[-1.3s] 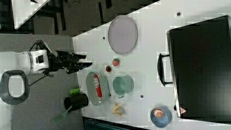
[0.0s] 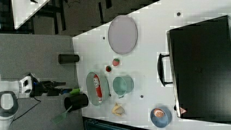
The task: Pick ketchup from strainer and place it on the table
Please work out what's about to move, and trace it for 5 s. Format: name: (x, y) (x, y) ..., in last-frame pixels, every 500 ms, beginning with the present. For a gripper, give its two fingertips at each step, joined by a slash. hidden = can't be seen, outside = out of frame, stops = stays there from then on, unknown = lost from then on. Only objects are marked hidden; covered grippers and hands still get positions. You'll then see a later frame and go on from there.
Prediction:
red ketchup bottle: (98, 88) (98, 88) (98, 88) (98, 88) (97, 87) (97, 87) (91, 87) (80, 86) (70, 73) (97, 60) (123, 59)
black two-finger gripper: (72, 90)/(66, 84) (74, 90)/(66, 87) (82, 91)/(76, 90) (95, 92)/(90, 92) (97, 89)/(92, 89) (98, 86)/(94, 86) (93, 85)/(89, 86) (83, 85)/(79, 85) (73, 72)/(69, 72) (102, 59)/(97, 59) (128, 58)/(124, 58)

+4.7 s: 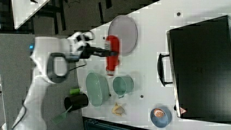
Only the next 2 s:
red ketchup bottle: (113, 54) (132, 63) (135, 67) (137, 71) (138, 73)
black two-finger gripper: (117, 54)/(113, 54) (137, 61)/(133, 61) (140, 66)/(136, 66) (140, 70)/(136, 69) (140, 72)/(136, 71)

